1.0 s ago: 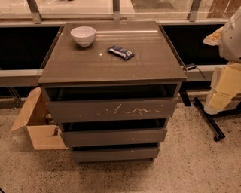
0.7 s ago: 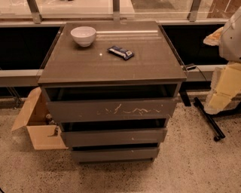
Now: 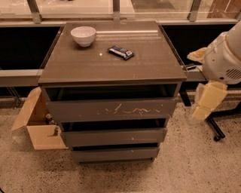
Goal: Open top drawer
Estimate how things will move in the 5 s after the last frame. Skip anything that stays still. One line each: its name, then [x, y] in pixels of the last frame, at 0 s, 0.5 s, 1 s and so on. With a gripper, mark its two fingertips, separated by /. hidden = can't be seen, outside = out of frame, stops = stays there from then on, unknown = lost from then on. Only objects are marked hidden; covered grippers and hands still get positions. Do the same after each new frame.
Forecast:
robot gripper with yellow fingers: [188, 57]/[193, 121] [174, 69]/[181, 128] [168, 74]/[175, 133] [152, 93]/[158, 148] [143, 100]/[149, 150] [138, 100]/[143, 145] [134, 97]/[141, 141] [131, 94]/[139, 137] [127, 95]/[135, 136] [126, 97]/[129, 126] [125, 101]/[126, 116]

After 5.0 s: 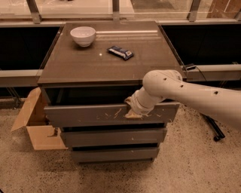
grey drawer with scratched front: [112, 108] [112, 109] [112, 109] [112, 109] [112, 109] [112, 111] [112, 116] [112, 120] [112, 124] stops
robot gripper with yellow fingers: [125, 101]/[126, 116] [125, 100]/[128, 120] [124, 94]/[133, 136] [125, 96]/[134, 137] [127, 99]/[137, 138] [126, 106]/[132, 136] [124, 116]/[127, 130] [124, 121]/[127, 134] [125, 126]/[127, 137] [124, 126]/[127, 137] [124, 115]/[133, 143]

